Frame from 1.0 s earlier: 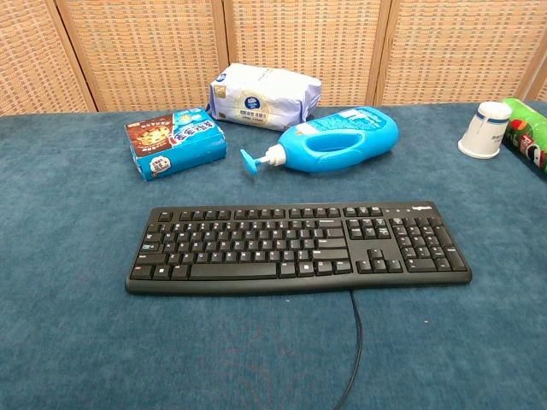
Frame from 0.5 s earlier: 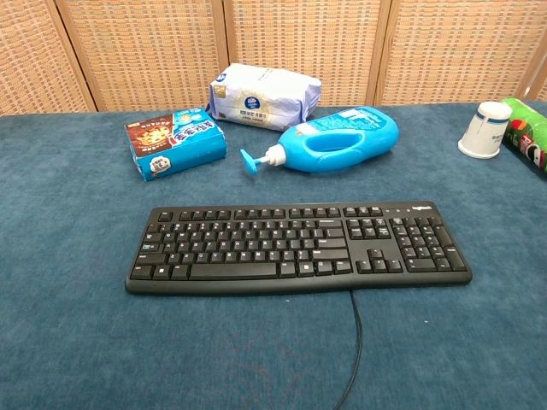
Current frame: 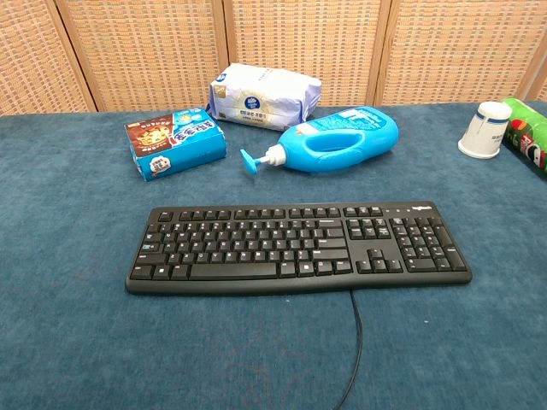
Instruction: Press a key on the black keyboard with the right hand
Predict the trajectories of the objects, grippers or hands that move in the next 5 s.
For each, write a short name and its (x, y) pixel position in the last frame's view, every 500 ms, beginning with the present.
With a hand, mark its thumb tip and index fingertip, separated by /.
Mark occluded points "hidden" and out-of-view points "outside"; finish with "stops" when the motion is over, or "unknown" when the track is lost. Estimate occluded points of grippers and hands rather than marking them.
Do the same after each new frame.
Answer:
white and black robot hand: outside outside (537, 247)/(467, 215) (497, 265)/(431, 240) (480, 261)/(420, 239) (477, 266)/(419, 244) (476, 266)/(419, 246) (473, 270)/(418, 249) (473, 273)/(417, 252) (478, 261)/(421, 239) (493, 224)/(432, 192)

